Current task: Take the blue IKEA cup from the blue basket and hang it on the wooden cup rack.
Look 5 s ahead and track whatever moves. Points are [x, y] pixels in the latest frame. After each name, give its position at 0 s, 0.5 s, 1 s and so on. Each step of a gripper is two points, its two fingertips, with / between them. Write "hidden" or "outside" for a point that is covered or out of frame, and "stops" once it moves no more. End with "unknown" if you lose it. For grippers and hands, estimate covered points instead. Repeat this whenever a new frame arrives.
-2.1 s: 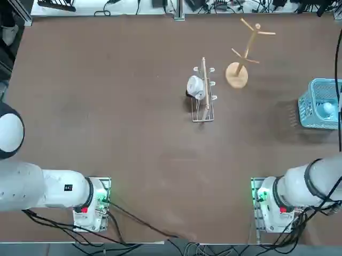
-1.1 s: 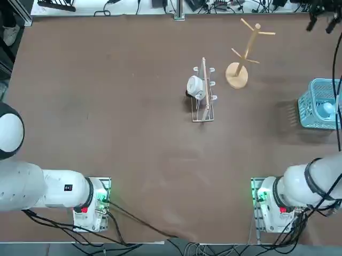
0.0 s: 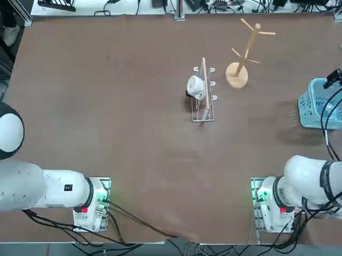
right gripper: [325, 87]/[341, 86] [323, 94]/[338, 92] [320, 101]/[335, 99] [318, 106]/[332, 105] [318, 108]/[332, 106] [317, 108]/[331, 106] [318, 109]/[331, 107] [319, 110]/[332, 108] [319, 111]/[331, 109] [319, 111]/[326, 110] [318, 111]/[322, 109]

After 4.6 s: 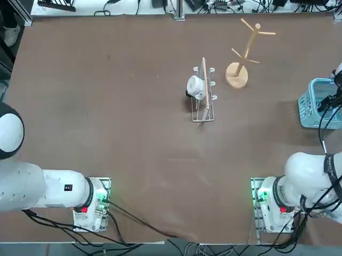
light blue cup: [326, 110] [325, 110] [328, 100] [333, 86] [337, 64] [324, 45] [310, 26] [296, 24] [287, 25] [280, 26] [274, 28]
right gripper: [319, 111]/[324, 110] [318, 110]/[322, 109] [325, 97]/[328, 95] [333, 80]/[336, 79] [340, 55]/[341, 55] [328, 36]/[330, 37] [315, 17]/[317, 19] [301, 15]/[303, 18] [292, 16]/[294, 19] [285, 18]/[286, 21] [277, 19]/[279, 22]

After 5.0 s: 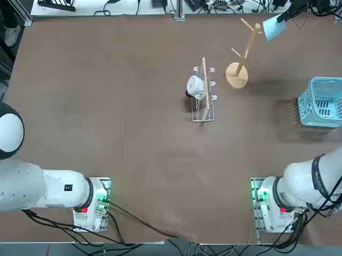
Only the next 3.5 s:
light blue cup: [274, 28] [268, 38] stops
right gripper: [277, 19]/[279, 22] [277, 19]/[281, 25] [286, 12]/[292, 17] [296, 9]/[304, 13] [304, 10]/[319, 13] [307, 12]/[327, 14] [305, 12]/[325, 14] [304, 11]/[324, 14]

